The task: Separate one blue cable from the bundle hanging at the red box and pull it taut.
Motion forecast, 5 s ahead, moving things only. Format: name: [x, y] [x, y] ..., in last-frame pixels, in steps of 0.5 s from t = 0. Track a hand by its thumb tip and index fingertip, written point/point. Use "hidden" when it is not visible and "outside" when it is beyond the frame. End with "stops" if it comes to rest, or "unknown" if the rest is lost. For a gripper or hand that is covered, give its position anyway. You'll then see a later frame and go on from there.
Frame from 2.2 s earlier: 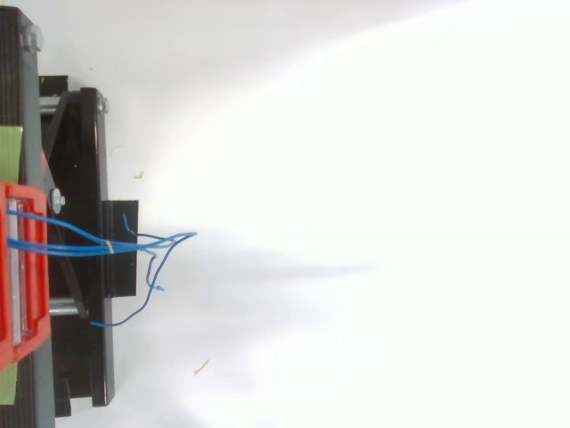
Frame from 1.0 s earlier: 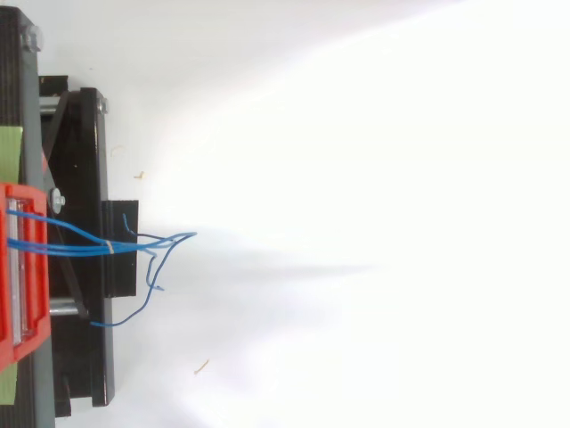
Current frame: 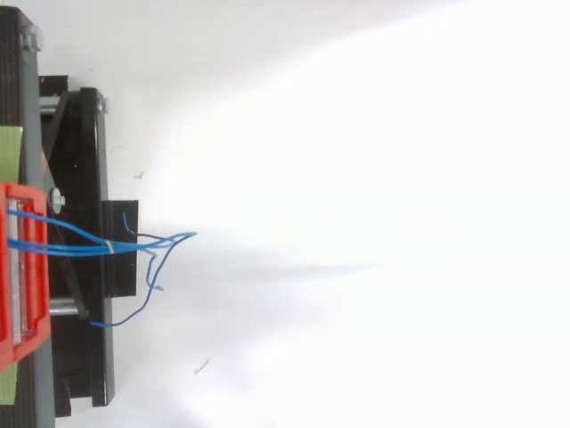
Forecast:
blue cable: [105, 242] [105, 242] [105, 242] [105, 242] [105, 242] [105, 242] [105, 242] [105, 242] [103, 247] [103, 256] [105, 254]
blue cable: [111, 248] [111, 248] [111, 248] [111, 248] [111, 248] [111, 248] [111, 248] [111, 248] [114, 256] [119, 267] [121, 264]
blue cable: [132, 249] [132, 249] [132, 249] [132, 249] [132, 249] [132, 249] [132, 249] [132, 249] [134, 257] [137, 268] [139, 267]
robot hand with glowing fingertips: outside outside [531, 177]/[446, 124] [434, 207]/[303, 143] [363, 241]/[256, 169] [296, 249]/[208, 188] [229, 257]/[159, 207] [161, 266]/[110, 226] [163, 314]/[107, 282] [159, 330]/[100, 298] [151, 314]/[104, 299]

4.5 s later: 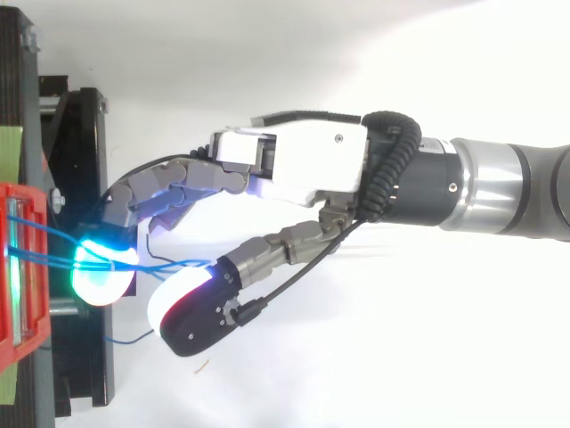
blue cable: [103, 256] [105, 254] [107, 252] [111, 245] [116, 237] [114, 233] [103, 220] [109, 226] [107, 220] [107, 229] [105, 215]
blue cable: [119, 267] [121, 264] [123, 262] [124, 271] [125, 283] [122, 282] [116, 276] [118, 271] [111, 272] [111, 276] [114, 281]
blue cable: [137, 268] [139, 267] [140, 265] [140, 274] [139, 286] [135, 285] [126, 276] [128, 274] [123, 276] [123, 280] [125, 292]
robot hand with glowing fingertips: [159, 330]/[100, 298] [151, 314]/[104, 299] [143, 297]/[108, 300] [148, 309]/[119, 309] [155, 328]/[132, 320] [146, 318]/[132, 316] [152, 320]/[130, 301] [147, 303]/[127, 300] [119, 310]/[98, 298] [112, 317]/[94, 299] [143, 333]/[119, 298]

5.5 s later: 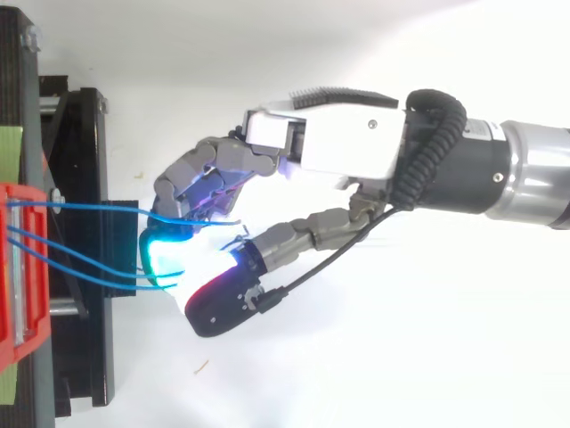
blue cable: [128, 209] [132, 207] [131, 214] [129, 220] [129, 221] [129, 222] [127, 219] [123, 214] [125, 212] [135, 211] [154, 203]
blue cable: [129, 276] [129, 274] [128, 277] [126, 281] [122, 297] [114, 320] [109, 328] [107, 324] stops
blue cable: [139, 288] [138, 285] [134, 291] [129, 306] [126, 319] [125, 330] [123, 333] [121, 330] stops
robot hand with glowing fingertips: [186, 314]/[172, 289] [179, 310]/[165, 286] [184, 319]/[158, 289] [180, 325]/[157, 295] [175, 327]/[158, 296] [179, 330]/[158, 296] [178, 330]/[154, 291] [173, 326]/[147, 282] [170, 324]/[142, 277] [170, 326]/[145, 278] [181, 322]/[155, 270]

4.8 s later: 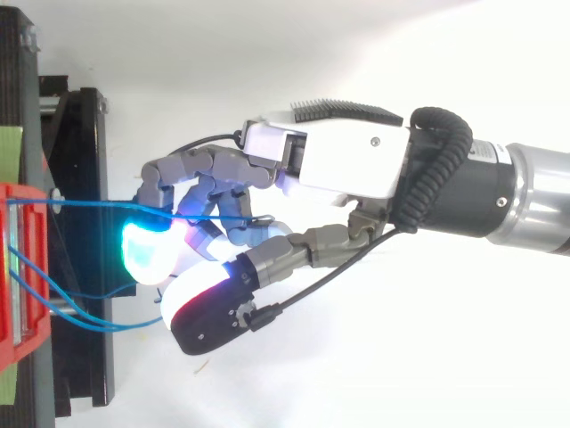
blue cable: [142, 208] [171, 195] [175, 176] [167, 178] [167, 178] [169, 172] [170, 179] [171, 185] [170, 178] [169, 160] [172, 154]
robot hand with glowing fingertips: [171, 329]/[148, 279] [195, 310]/[167, 257] [203, 271]/[182, 223] [216, 281]/[183, 225] [223, 288]/[184, 227] [224, 283]/[184, 226] [230, 302]/[176, 227] [224, 299]/[169, 232] [233, 291]/[168, 218] [236, 255]/[167, 184] [239, 193]/[176, 164]

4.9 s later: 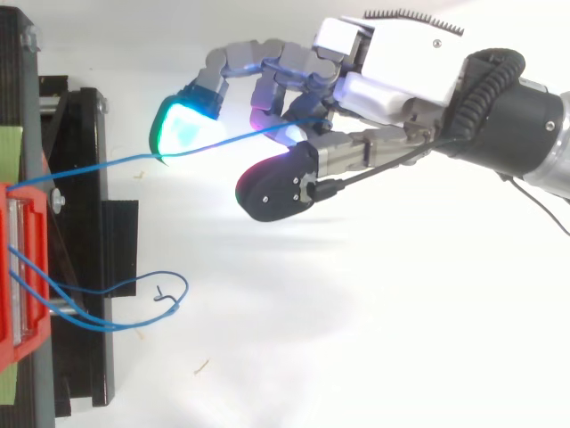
blue cable: [171, 155] [176, 150] [182, 152] [185, 165] [188, 180] [187, 177] [185, 172] [181, 163] [179, 151] [175, 129] [170, 112]
robot hand with glowing fingertips: [238, 195]/[175, 165] [241, 182]/[183, 160] [238, 183]/[197, 169] [229, 154]/[201, 180] [225, 171]/[198, 190] [228, 200]/[207, 214] [232, 222]/[216, 235] [232, 195]/[215, 219] [232, 153]/[213, 195] [238, 82]/[217, 148] [237, 31]/[221, 92]

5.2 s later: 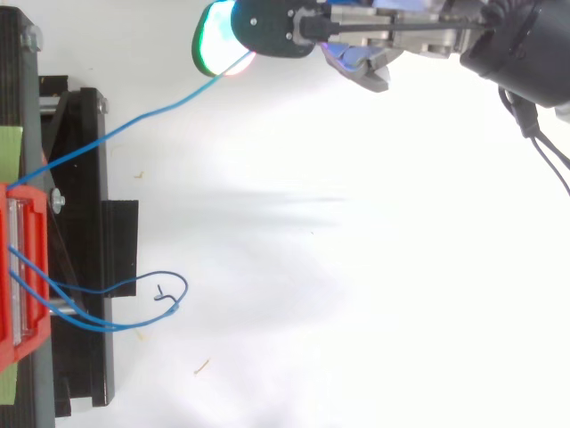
blue cable: [167, 108] [176, 127] [183, 156] [181, 143] [182, 147] [185, 167] [187, 184] [189, 200] [189, 204] [191, 222] [192, 237]
robot hand with glowing fingertips: [233, 20]/[221, 70] [230, 78]/[214, 113] [224, 171]/[208, 188] [223, 123]/[211, 162] [221, 125]/[210, 158] [216, 159]/[202, 180] [214, 179]/[203, 197] [214, 195]/[206, 212] [212, 200]/[204, 218] [212, 219]/[206, 236] [216, 234]/[212, 247]

